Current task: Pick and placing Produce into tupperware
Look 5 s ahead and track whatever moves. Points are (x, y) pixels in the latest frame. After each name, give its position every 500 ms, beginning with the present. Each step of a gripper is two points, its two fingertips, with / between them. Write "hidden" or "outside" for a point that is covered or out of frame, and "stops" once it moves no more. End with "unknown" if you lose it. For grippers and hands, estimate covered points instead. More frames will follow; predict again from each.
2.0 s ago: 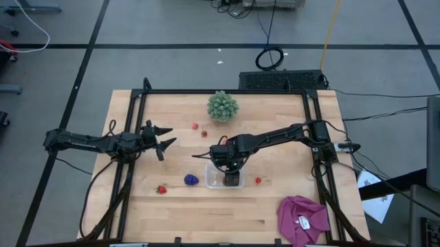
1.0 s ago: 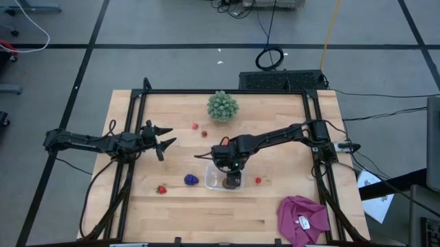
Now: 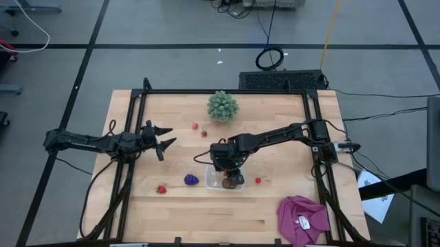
robot's right gripper: (229, 177)/(227, 171) (225, 175)/(222, 169) (222, 176)/(219, 170) (222, 178)/(219, 172) (222, 178)/(220, 172) (223, 176)/(220, 170) (223, 175)/(220, 169) (225, 177)/(222, 171) (225, 175)/(221, 167) (218, 172)/(214, 165) (229, 169)/(226, 163)

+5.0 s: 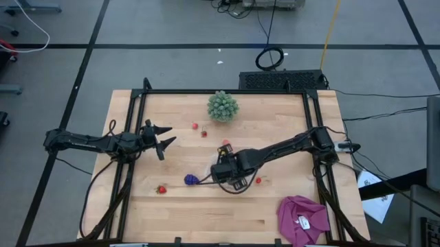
robot's right gripper: (229, 169)/(226, 163) (258, 155)/(259, 149) (258, 163)/(260, 156) (250, 165)/(252, 158) (247, 160)/(249, 153) (239, 147)/(240, 140) (229, 144)/(230, 137) (225, 146)/(226, 136) stops

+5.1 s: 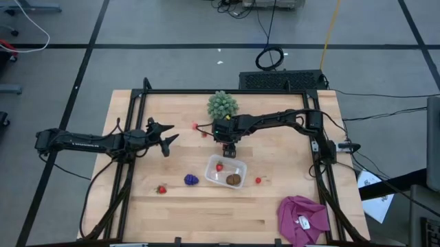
robot's right gripper: (226, 148)/(227, 139) (224, 148)/(225, 139) (225, 146)/(225, 140) (224, 144)/(225, 139) (220, 151)/(221, 146) (221, 173)/(221, 167) (224, 171)/(224, 165) (224, 171)/(225, 165) (225, 173)/(225, 167) stops

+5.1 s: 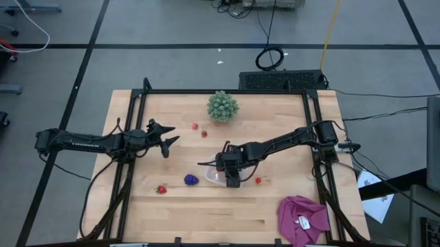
robot's left gripper: (176, 129)/(180, 136) (176, 129)/(180, 136) (176, 129)/(180, 137) (176, 129)/(180, 137) (176, 129)/(180, 136) (177, 130)/(180, 138) (181, 138)/(183, 148) (181, 113)/(186, 122) (187, 118)/(191, 126) (191, 122)/(194, 129) (193, 120)/(197, 128)
robot's right gripper: (226, 174)/(226, 168) (225, 175)/(225, 166) (218, 174)/(218, 164) (218, 175)/(218, 166) (217, 178)/(217, 169) (216, 187)/(215, 178) (212, 186)/(210, 177) (208, 149)/(208, 138) (228, 123)/(230, 111) stops

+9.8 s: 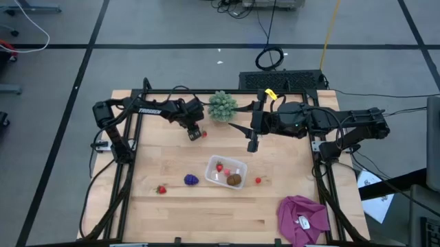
robot's left gripper: (194, 125)/(197, 130) (195, 122)/(197, 127) (192, 131)/(194, 135) (198, 156)/(199, 161) (209, 167)/(209, 173) (217, 170)/(217, 176) (214, 170)/(214, 175) (215, 169)/(214, 175) (216, 160)/(215, 171) (209, 142)/(210, 154) (202, 128)/(204, 138)
robot's right gripper: (229, 123)/(231, 111) (229, 123)/(231, 111) (229, 123)/(231, 111) (229, 115)/(231, 103) (229, 100)/(233, 89) stops

